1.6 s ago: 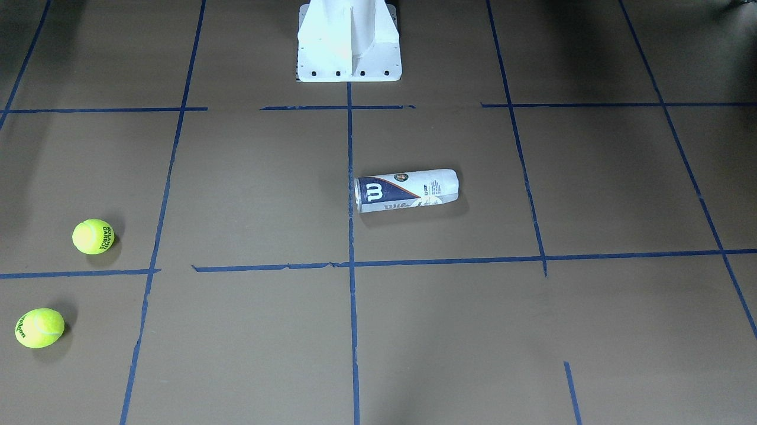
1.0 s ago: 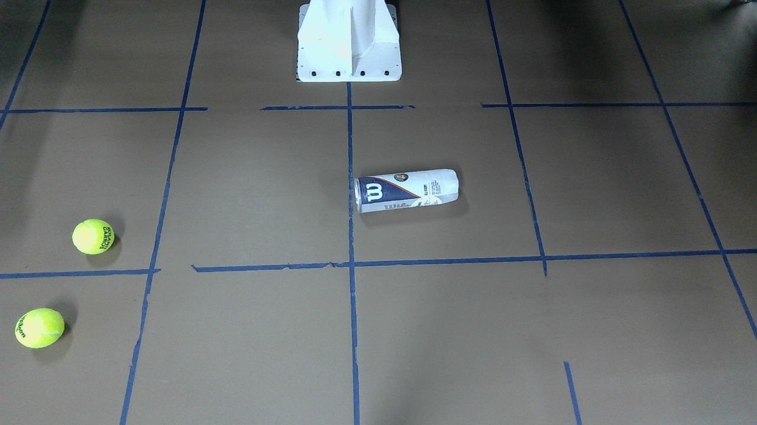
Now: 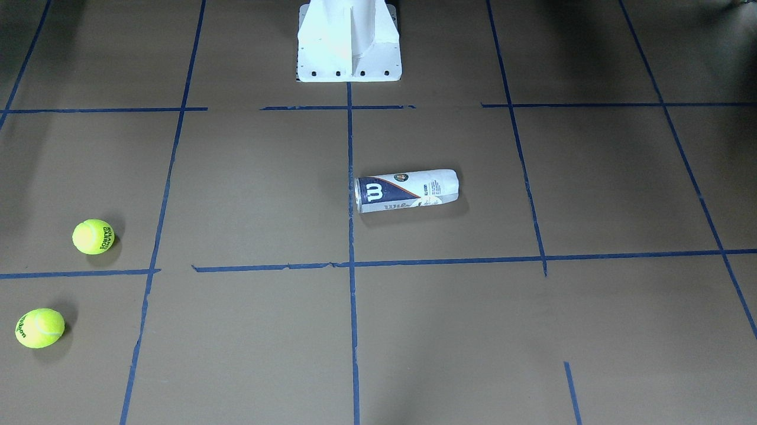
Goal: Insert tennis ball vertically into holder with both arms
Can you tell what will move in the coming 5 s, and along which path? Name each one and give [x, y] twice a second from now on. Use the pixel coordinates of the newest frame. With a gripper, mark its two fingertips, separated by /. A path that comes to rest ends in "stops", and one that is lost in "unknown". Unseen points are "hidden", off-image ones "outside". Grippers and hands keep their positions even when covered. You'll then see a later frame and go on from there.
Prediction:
robot's left gripper: outside [717, 205]/[667, 175] [552, 210]/[515, 172] [422, 189]/[398, 154] [383, 185]/[369, 151] [382, 188]/[374, 155] [380, 189]/[373, 157] [374, 196]/[368, 165] [375, 205]/[369, 173] [378, 217]/[372, 186] [380, 218]/[374, 189]

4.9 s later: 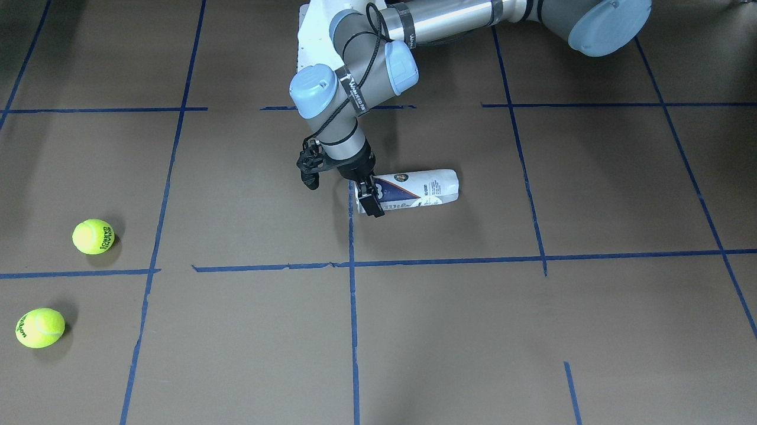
white and blue tennis ball can: [407, 190] [397, 188] [387, 186] [372, 174] [352, 153] [342, 146] [344, 152] [349, 163] [360, 183] stops
robot's left gripper: [380, 218]/[374, 189] [377, 216]/[373, 196] [364, 215]/[361, 196] [335, 194]/[329, 173] [322, 170]/[312, 147] [329, 147]/[316, 122] [330, 143]/[315, 115] [347, 175]/[331, 149] [356, 191]/[341, 166] stops

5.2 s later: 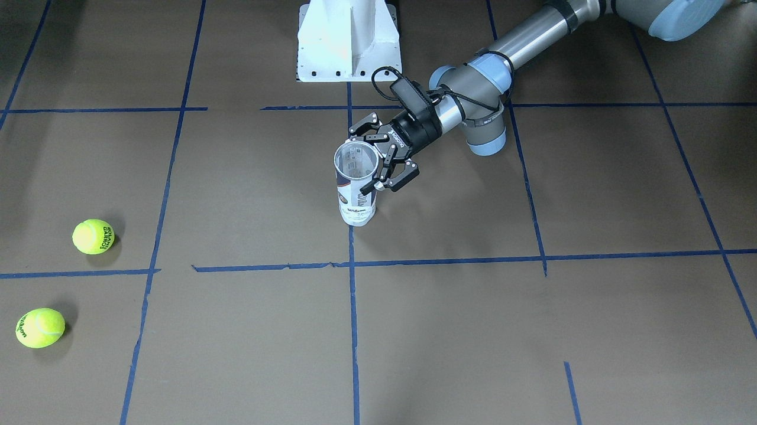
yellow tennis ball: [93, 236] [93, 236] [93, 236] [93, 236] [93, 236] [93, 236] [93, 236] [95, 235] [132, 218] [169, 201] [239, 167]
robot's right gripper: outside outside outside [17, 176]/outside [77, 204]/[24, 215] [102, 217]/[53, 228] [108, 225]/[60, 237] [114, 228]/[72, 239] [126, 224]/[93, 234] [186, 201]/[152, 208] [265, 155]/[230, 159]

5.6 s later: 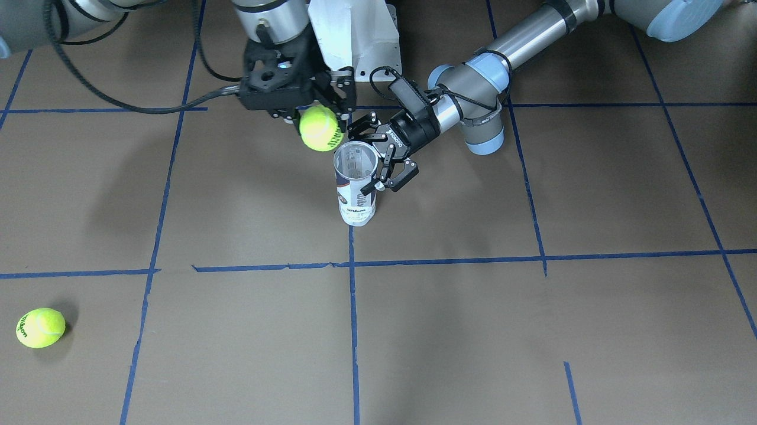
yellow tennis ball: [321, 127] [358, 143] [358, 147] [355, 155] [353, 184] [351, 199] stops
robot's right gripper: [339, 133]/[303, 135] [377, 149]/[340, 149] [376, 152]/[339, 152] [373, 153]/[335, 152] [379, 150]/[327, 149] [361, 150]/[309, 152] [279, 168]/[225, 175] [164, 197]/[103, 214] [78, 227]/[14, 250] [54, 280]/outside [46, 300]/outside

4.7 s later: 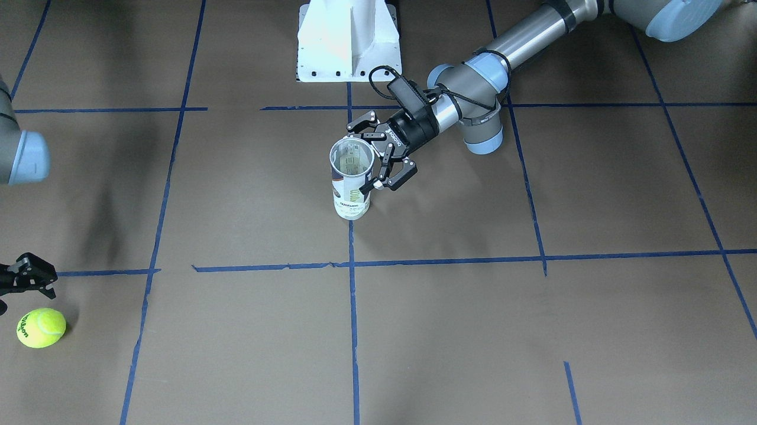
yellow tennis ball: [40, 327] [40, 327] [45, 326] [65, 321] [85, 315] [138, 276] [227, 198] [294, 148] [330, 142] [346, 151] [349, 168]
robot's right gripper: [49, 293]/outside [49, 301]/outside [57, 304]/[5, 330] [57, 312]/[20, 331] [83, 314]/[45, 331] [153, 259]/[116, 270] [250, 172]/[215, 178] [317, 135]/[282, 138] [354, 135]/[320, 136] [361, 137]/[326, 137] [371, 134]/[318, 135]

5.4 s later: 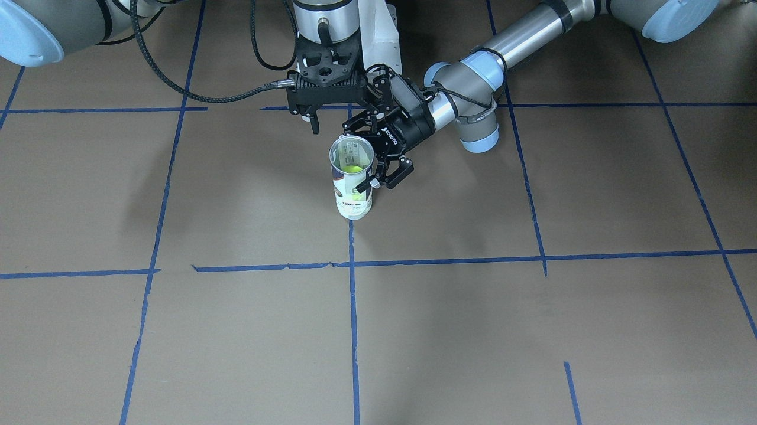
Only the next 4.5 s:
robot's left gripper: [355, 192]/[330, 158] [355, 192]/[331, 158] [355, 188]/[329, 153] [347, 169]/[320, 133] [364, 185]/[330, 148] [429, 231]/[386, 201] [537, 261]/[486, 232] [675, 253]/[618, 229] outside/[711, 199] outside
robot's right gripper: [369, 132]/[316, 134] [326, 141]/[272, 146] [234, 170]/[176, 181] [160, 191]/[102, 207] [57, 191]/outside outside outside outside outside outside

